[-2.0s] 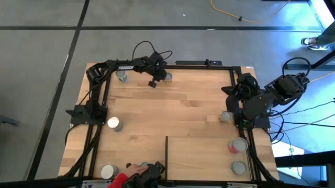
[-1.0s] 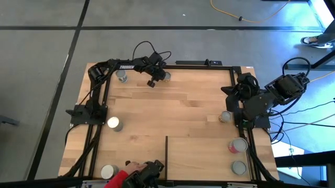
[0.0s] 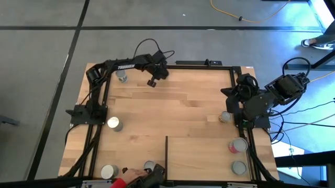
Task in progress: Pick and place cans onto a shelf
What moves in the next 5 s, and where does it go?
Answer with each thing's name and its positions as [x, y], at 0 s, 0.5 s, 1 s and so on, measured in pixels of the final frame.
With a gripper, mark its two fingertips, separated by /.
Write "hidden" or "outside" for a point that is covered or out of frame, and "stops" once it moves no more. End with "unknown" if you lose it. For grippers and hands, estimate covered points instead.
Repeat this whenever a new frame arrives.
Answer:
short can with yellow label: hidden [166, 66] [169, 76] [180, 95] [191, 115] [191, 137] [189, 145] [188, 154] [187, 153] stops
robot's left gripper: [164, 77]/[164, 78] [166, 69]/[166, 69] [168, 79]/[168, 79] [174, 102]/[174, 102] [190, 119]/[190, 119] [188, 143]/[188, 143] [186, 149]/[186, 150] [185, 157]/[185, 157] [186, 156]/[185, 157] [187, 157]/[185, 158] [186, 152]/[185, 154]
robot's right gripper: [221, 90]/[221, 90] [221, 91]/[221, 91] [221, 91]/[221, 90] [222, 87]/[223, 87] [223, 85]/[223, 85] [224, 84]/[224, 84] [224, 98]/[225, 98] stops

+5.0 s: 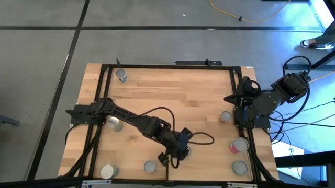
short can with yellow label: [184, 153] [184, 153] [183, 153] [183, 153] [183, 153] [183, 153] [185, 152] [187, 152] [188, 152] [189, 152] [192, 153]
robot's left gripper: [186, 152]/[185, 154] [180, 143]/[180, 143] [178, 117]/[178, 117] [166, 98]/[166, 98] [153, 94]/[153, 94] [149, 93]/[149, 93] stops
robot's right gripper: [224, 100]/[224, 99] [223, 101]/[223, 100] [216, 121]/[216, 121] [199, 134]/[199, 133] [189, 151]/[188, 151] [184, 153]/[184, 153] [189, 153]/[189, 153] [194, 153]/[194, 152] [188, 153]/[188, 152] [189, 153]/[189, 152] [193, 154]/[193, 153]

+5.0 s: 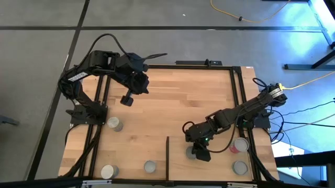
short can with yellow label: [192, 153] [202, 156] [212, 160] [214, 160] [214, 160] [215, 162] [217, 164] [219, 166] [220, 168] stops
robot's right gripper: [193, 154]/[193, 153] [209, 155]/[209, 155] [222, 167]/[222, 166] [209, 158]/[209, 158] [204, 149]/[204, 149] [208, 155]/[208, 155] [213, 161]/[213, 161] [213, 164]/[213, 164] [212, 159]/[212, 159] [214, 162]/[214, 162] [213, 162]/[213, 162]

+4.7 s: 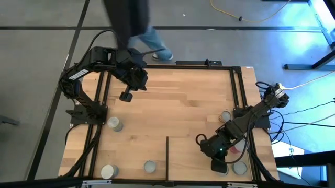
robot's left gripper: [146, 90]/[146, 90] [145, 90]/[145, 90] [130, 88]/[130, 88] [119, 91]/[119, 91] [109, 94]/[110, 95] [105, 108]/[105, 110] [114, 115]/[114, 117] stops
robot's right gripper: [215, 163]/[215, 163] [211, 152]/[211, 152] [205, 121]/[206, 121] [214, 101]/[214, 101] [211, 103]/[211, 103] [211, 103]/[211, 103] [212, 107]/[212, 107] stops

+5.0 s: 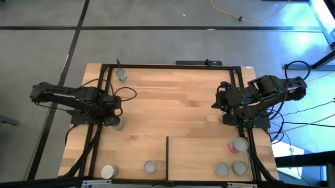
tall can with blue label: [117, 123] [121, 122] [125, 121] [131, 120] [144, 118] [157, 122] [171, 136] [174, 145] [174, 147] stops
robot's left gripper: [114, 115]/[114, 116] [115, 116]/[115, 116] [118, 116]/[118, 116] [128, 113]/[128, 113] [139, 110]/[139, 110] [155, 110]/[155, 110] [169, 126]/[169, 126] [172, 137]/[172, 137] [172, 138]/[172, 138] [173, 137]/[173, 137] [174, 136]/[174, 136]

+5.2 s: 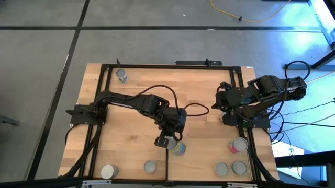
robot's left gripper: [174, 136]/[174, 136] [176, 136]/[175, 137] [177, 134]/[177, 135] [172, 124]/[172, 124] [157, 111]/[157, 111] [146, 109]/[146, 109] [147, 122]/[147, 122] [148, 131]/[148, 131] stops
robot's right gripper: [212, 108]/[212, 108] [212, 108]/[212, 108] [212, 108]/[212, 108] [202, 117]/[202, 117] [186, 122]/[186, 122] [181, 123]/[181, 123] [180, 128]/[180, 128] [177, 133]/[177, 133] [179, 140]/[179, 140] [184, 145]/[184, 145] [175, 140]/[175, 140]

